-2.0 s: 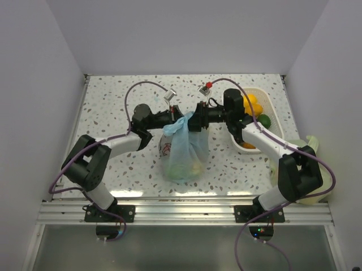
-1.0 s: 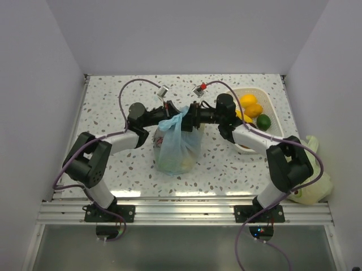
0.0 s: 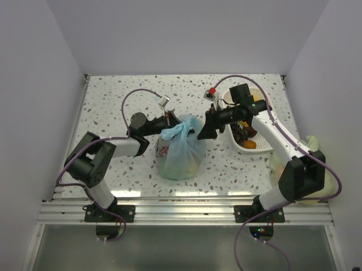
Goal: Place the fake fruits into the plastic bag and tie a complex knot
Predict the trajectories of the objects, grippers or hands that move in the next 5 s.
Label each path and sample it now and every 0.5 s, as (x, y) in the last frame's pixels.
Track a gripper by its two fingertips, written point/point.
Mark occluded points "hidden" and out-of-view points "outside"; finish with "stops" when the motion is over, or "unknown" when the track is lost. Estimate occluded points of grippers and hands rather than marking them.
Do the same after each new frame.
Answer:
blue plastic bag with fake fruits: (180, 149) (184, 150) (185, 151) (188, 154) (191, 156) (193, 158) (193, 157) (195, 158) (198, 159) (202, 158) (205, 158)
robot's left gripper: (195, 131)/(195, 131) (200, 132)/(200, 132) (202, 133)/(202, 133) (207, 142)/(207, 142) (207, 142)/(207, 143) (201, 139)/(202, 141) (201, 141)/(201, 141) (210, 143)/(210, 143) (210, 143)/(210, 143) (211, 141)/(211, 141) (211, 136)/(211, 136)
robot's right gripper: (197, 138)/(201, 131) (189, 140)/(193, 134) (184, 139)/(188, 133) (188, 142)/(192, 134) (191, 145)/(194, 137) (192, 146)/(195, 139) (193, 146)/(196, 139) (195, 147)/(199, 137) (207, 148)/(213, 137) (210, 149)/(214, 142) (205, 141)/(209, 134)

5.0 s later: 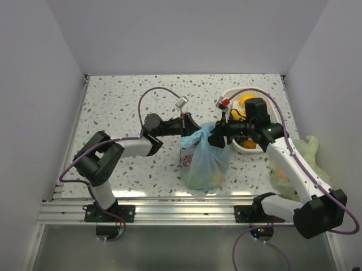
robot's left gripper: (211, 136)/(211, 136) (212, 137)/(212, 137) (213, 137)/(213, 137) (211, 131)/(211, 131) (201, 134)/(201, 135) (184, 129)/(186, 134) (185, 144)/(183, 158) (191, 136)/(193, 145) (193, 136)/(195, 152) (198, 144)/(198, 150) (185, 138)/(185, 138)
robot's right gripper: (205, 141)/(209, 134) (202, 142)/(206, 134) (203, 147)/(207, 138) (203, 138)/(203, 138) (205, 139)/(205, 138) (208, 141)/(208, 141) (210, 144)/(210, 144) (211, 146)/(211, 146) (211, 147)/(212, 147) (212, 148)/(212, 148) (217, 146)/(217, 145)

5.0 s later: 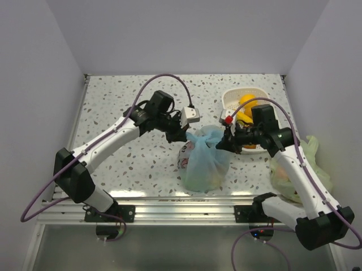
blue plastic bag with fake fruits: (204, 159) (201, 158) (193, 152) (193, 155) (193, 155) (192, 156) (192, 156) (185, 153) (185, 150) (183, 136) (177, 126)
robot's left gripper: (187, 139)/(187, 139) (178, 131)/(178, 131) (167, 142)/(167, 142) (170, 133)/(171, 144) (171, 129)/(171, 150) (170, 130)/(169, 146) (166, 137)/(166, 137) (151, 137)/(151, 137) (147, 140)/(147, 140) (145, 136)/(145, 136) (138, 107)/(138, 107)
robot's right gripper: (216, 146)/(217, 146) (221, 140)/(221, 139) (220, 152)/(220, 152) (222, 159)/(225, 143) (216, 158)/(218, 139) (209, 154)/(210, 146) (211, 148)/(212, 148) (218, 140)/(218, 140) (220, 143)/(220, 142) (220, 134)/(220, 134) (204, 110)/(204, 110)

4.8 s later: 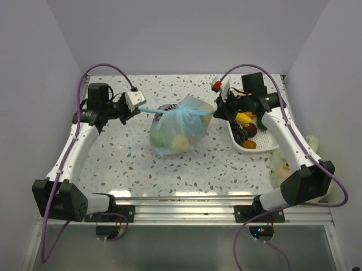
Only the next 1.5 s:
blue plastic bag with fake fruits: (180, 126) (171, 128) (167, 128) (167, 128)
robot's left gripper: (140, 111)/(140, 112) (146, 114)/(146, 114) (141, 106)/(152, 119) (125, 92)/(142, 104)
robot's right gripper: (215, 115)/(215, 115) (193, 111)/(193, 110) (191, 114)/(202, 102) (224, 109)/(241, 99)

